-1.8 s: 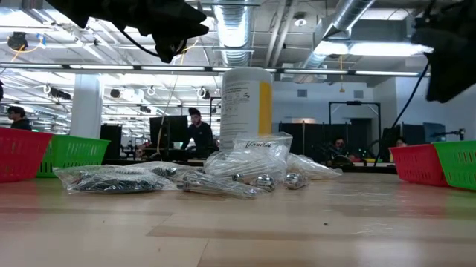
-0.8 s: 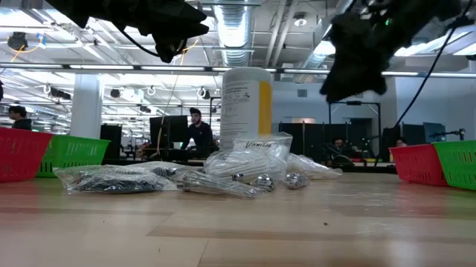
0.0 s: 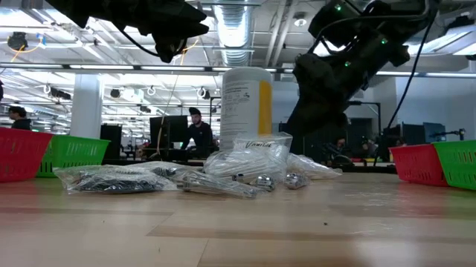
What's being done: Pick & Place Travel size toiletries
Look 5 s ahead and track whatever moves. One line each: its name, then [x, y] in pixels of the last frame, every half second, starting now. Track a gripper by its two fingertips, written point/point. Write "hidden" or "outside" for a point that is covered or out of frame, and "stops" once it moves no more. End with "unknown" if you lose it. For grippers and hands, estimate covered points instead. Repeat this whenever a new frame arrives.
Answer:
white Vanity Pack pouch: [262, 153] [261, 154] [259, 124] [258, 94] [256, 66] [251, 41] [245, 17] [245, 15] stops
robot's left gripper: [208, 29]/[206, 20] [208, 29]/[206, 20] [208, 29]/[206, 20] [208, 29]/[206, 20] [210, 29]/[210, 21] [216, 13]/[215, 4] [216, 9]/outside [218, 7]/outside [233, 8]/outside [243, 8]/outside outside
robot's right gripper: [285, 132]/[290, 138] [274, 144]/[277, 149] [276, 145]/[276, 145] [266, 103]/[266, 103] [269, 45]/[269, 45] [263, 10]/[263, 10] [262, 2]/[262, 2] stops

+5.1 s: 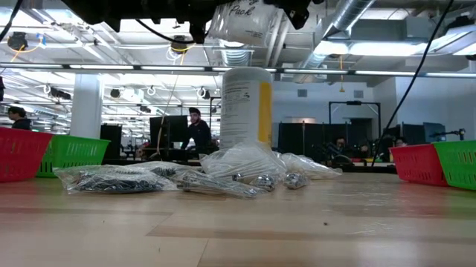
white Vanity Pack pouch: [242, 13] [224, 24] [195, 39] [142, 55] [77, 67] [31, 81] [11, 100] [4, 109] [2, 115] hidden hidden
robot's left gripper: outside [237, 3]/[237, 2] [198, 31]/[198, 30] [156, 44]/[156, 43] [100, 58]/[100, 57] [31, 84]/[32, 84] outside outside outside outside outside
robot's right gripper: [263, 2]/[263, 2] [267, 13]/[267, 13] [268, 22]/[267, 28] [269, 27]/[268, 32] [268, 37]/[267, 42] [262, 51]/[262, 55] stops

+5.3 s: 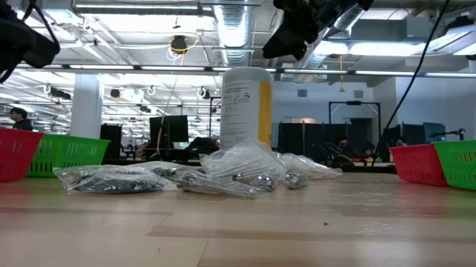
round black item in clear bag: [158, 173] [158, 173] [158, 173] [158, 173] [157, 174] [157, 173] [156, 167] [155, 160] [163, 139] [186, 105] [211, 76]
robot's left gripper: outside [87, 86]/[94, 73] [129, 113]/[137, 106] [155, 137]/[161, 132] [158, 157]/[165, 153] [155, 172]/[162, 170] [159, 171]/[162, 170] [164, 164]/[164, 164] [176, 109]/[176, 109] [193, 62]/[193, 62] [208, 41]/[208, 41]

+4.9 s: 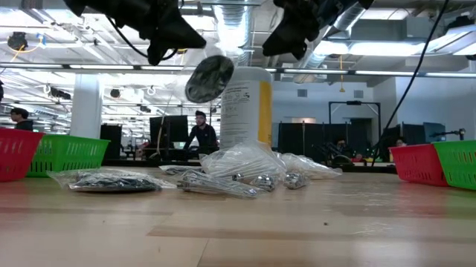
round black item in clear bag: [209, 76] [217, 74] [225, 72] [233, 70] [234, 64] [234, 59] [277, 63] [320, 67] [366, 77] [409, 90] [437, 105]
robot's left gripper: [206, 45]/[206, 45] [218, 45]/[218, 45] [225, 43]/[225, 43] [227, 37]/[227, 37] [229, 23]/[229, 23] stops
robot's right gripper: [263, 50]/[262, 54] [263, 43]/[262, 47] [266, 43]/[265, 49] [257, 34]/[256, 49] [242, 39]/[242, 49] [244, 48]/[244, 49] [277, 36]/[277, 37] [325, 54]/[325, 54] [369, 65]/[370, 66] [412, 74]/[413, 74] [438, 89]/[440, 90]

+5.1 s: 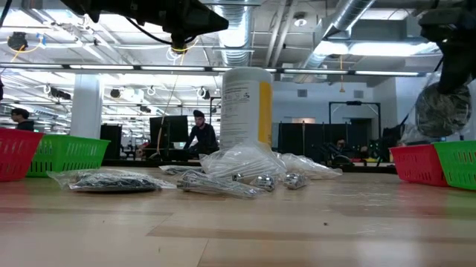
round black item in clear bag: [442, 108] [449, 119] [444, 120] [443, 121] [445, 124] [443, 130] [443, 133] [441, 138] [442, 138] [443, 140] [446, 149]
robot's right gripper: [443, 94]/[445, 94] [451, 104]/[453, 104] [445, 108]/[447, 108] [444, 108]/[446, 108] [447, 112]/[449, 112] [443, 120]/[444, 120] [439, 119]/[448, 121] [436, 119]/[452, 121] [444, 117]/[451, 118] [443, 117]/[450, 118] [429, 122]/[445, 123]

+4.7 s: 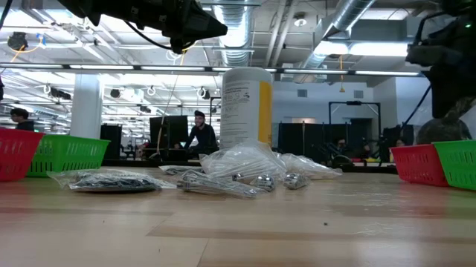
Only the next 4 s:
round black item in clear bag: [443, 141] [448, 154] stops
robot's left gripper: [227, 31]/[227, 31] [227, 31]/[227, 31] [227, 33]/[227, 33] [224, 42]/[224, 42] stops
robot's right gripper: [436, 119]/[449, 121] [424, 117]/[436, 116] [356, 102]/[361, 104] [329, 127]/[333, 128] [311, 150]/[317, 152] [302, 151]/[308, 154] [301, 171]/[307, 173] [305, 175]/[305, 175] [305, 173]/[305, 173]

